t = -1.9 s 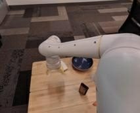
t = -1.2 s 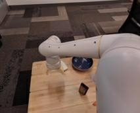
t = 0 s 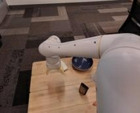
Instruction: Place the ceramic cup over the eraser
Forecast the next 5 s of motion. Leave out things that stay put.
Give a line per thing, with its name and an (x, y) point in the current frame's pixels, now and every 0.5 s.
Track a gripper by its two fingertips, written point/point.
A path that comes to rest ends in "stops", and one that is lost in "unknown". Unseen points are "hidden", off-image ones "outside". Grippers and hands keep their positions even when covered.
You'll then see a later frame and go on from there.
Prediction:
robot's right gripper: (50, 74)/(63, 73) (50, 74)/(63, 73) (50, 74)/(63, 73) (50, 74)/(63, 73) (50, 74)/(63, 72) (64, 67)/(77, 66) (77, 66)/(91, 66) (77, 66)/(90, 66) (86, 65)/(100, 67) (94, 67)/(109, 70) (95, 71)/(109, 73)

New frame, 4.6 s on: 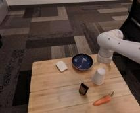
white cup: (99, 76) (99, 76) (98, 75) (97, 73) (93, 72) (85, 70) (84, 70) (81, 71) (82, 76) (85, 82) (86, 86)
robot's right gripper: (94, 68)/(108, 70) (95, 71)/(109, 73) (96, 72)/(104, 73) (99, 70)/(100, 70) (94, 65)/(95, 65) (86, 64)/(87, 64) (85, 64)/(86, 64) (82, 65)/(83, 65) (85, 69)/(86, 69) (88, 75)/(89, 75) (89, 79)/(90, 79)

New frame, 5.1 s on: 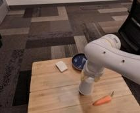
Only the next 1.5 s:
white cup: (87, 86) (89, 88) (85, 90) (85, 90)
robot's right gripper: (89, 79)/(91, 79) (90, 82)/(91, 82) (86, 84)/(87, 84) (86, 85)/(87, 85)

